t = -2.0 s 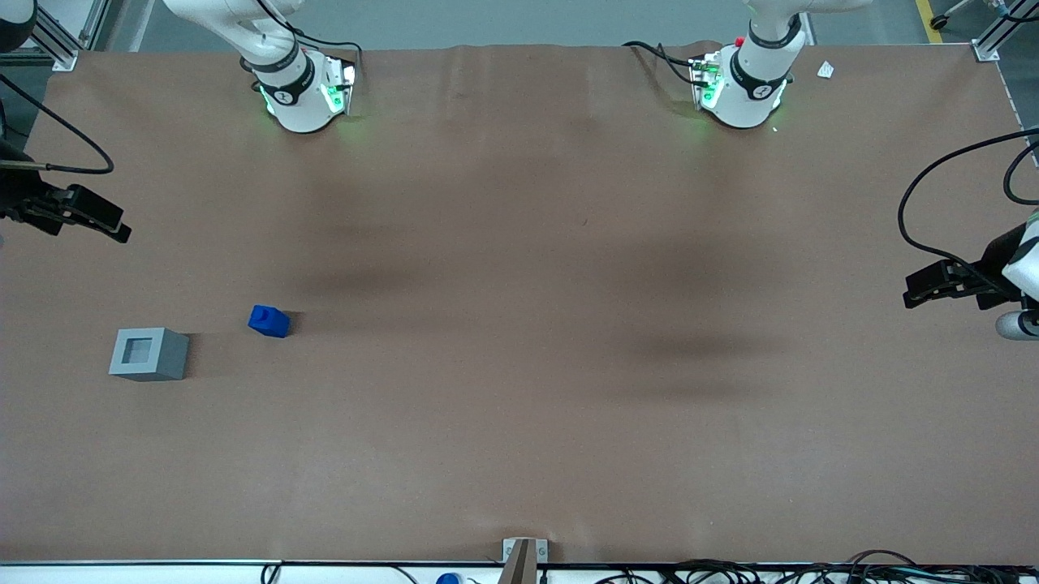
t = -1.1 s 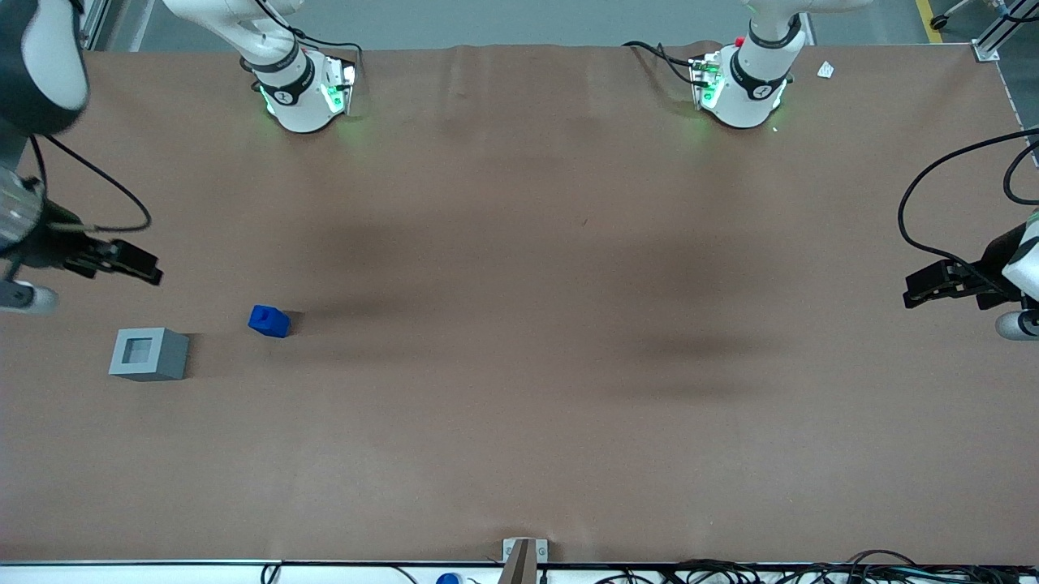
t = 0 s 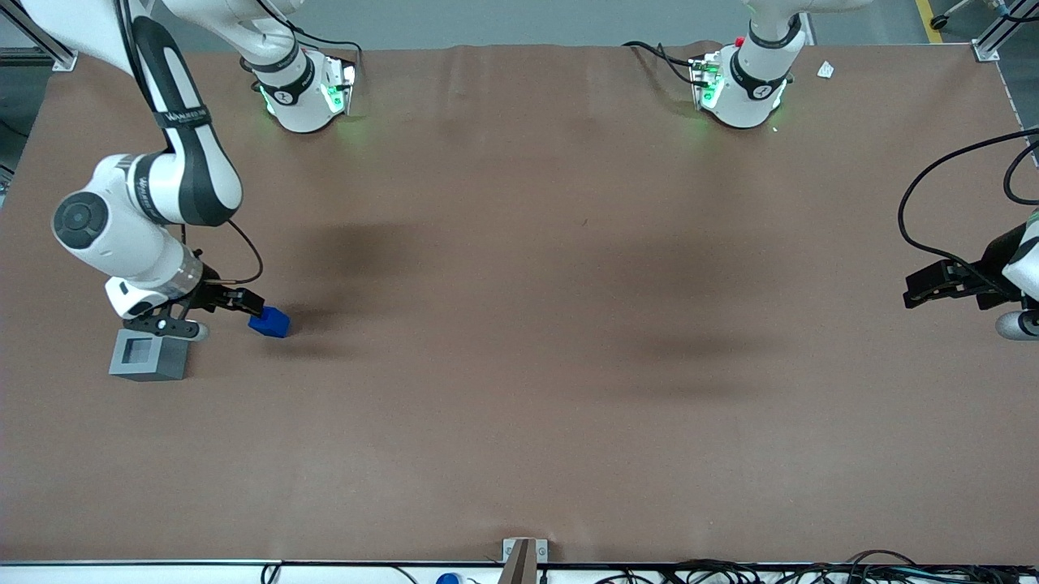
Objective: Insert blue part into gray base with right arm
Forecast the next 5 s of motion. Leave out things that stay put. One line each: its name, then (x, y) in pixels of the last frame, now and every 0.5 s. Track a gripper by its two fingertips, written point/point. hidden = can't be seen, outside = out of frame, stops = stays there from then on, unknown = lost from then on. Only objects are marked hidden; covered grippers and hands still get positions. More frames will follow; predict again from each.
blue block part: (270, 321) (269, 321) (268, 323) (268, 323) (229, 322) (183, 328) (144, 337) (138, 344) (131, 351) stops
gripper: (216, 308)/(259, 314) (239, 315)/(277, 321) (250, 317)/(274, 321) (251, 319)/(273, 322) (224, 318)/(247, 319) (145, 330)/(170, 329) (127, 338)/(152, 336) (111, 349)/(137, 347) (111, 354)/(136, 353) (104, 350)/(128, 350) (104, 349)/(128, 348)

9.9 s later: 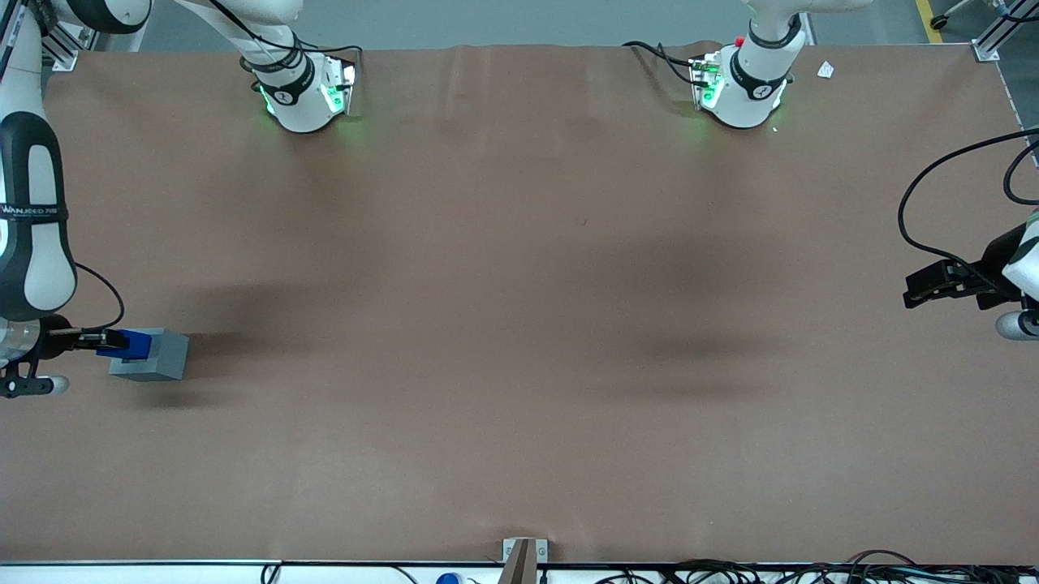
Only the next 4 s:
gripper: (104, 345)/(128, 344) (104, 350)/(128, 349) (102, 350)/(130, 349) (88, 346)/(134, 344) (56, 323)/(106, 324) (51, 303)/(109, 306) (74, 241)/(137, 244) (82, 183)/(144, 184) (81, 176)/(142, 177)

